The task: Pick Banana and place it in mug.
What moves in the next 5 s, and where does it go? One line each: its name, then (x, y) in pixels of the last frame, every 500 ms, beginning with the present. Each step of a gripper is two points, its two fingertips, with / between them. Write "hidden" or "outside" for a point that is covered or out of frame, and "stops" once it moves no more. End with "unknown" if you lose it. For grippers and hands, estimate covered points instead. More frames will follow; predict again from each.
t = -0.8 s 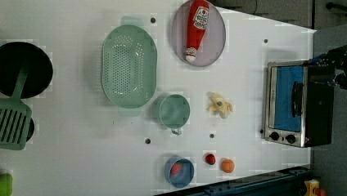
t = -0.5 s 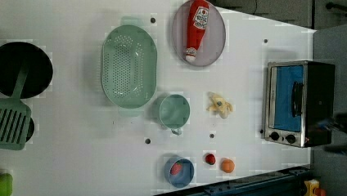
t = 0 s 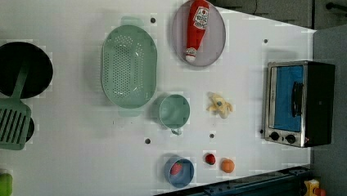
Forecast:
yellow peeled toy banana: (220, 105) (220, 105) (220, 105) (220, 105) (226, 103) (241, 100) (275, 97) (284, 104) (212, 128) (189, 114) (176, 111)
black robot gripper: outside (262, 108)/(259, 112) (242, 110)/(239, 113) (222, 111)/(219, 113) (220, 110)/(217, 112) (237, 107)/(234, 109) (269, 105)/(264, 106) (277, 115)/(270, 115) (207, 140)/(204, 141) (186, 124)/(182, 126) (182, 114)/(177, 117)

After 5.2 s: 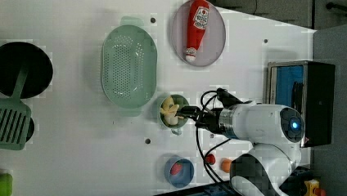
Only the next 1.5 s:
black robot gripper: (181, 110)/(176, 114) (233, 102)/(234, 115) (285, 95)/(292, 115) (322, 89)/(333, 115)

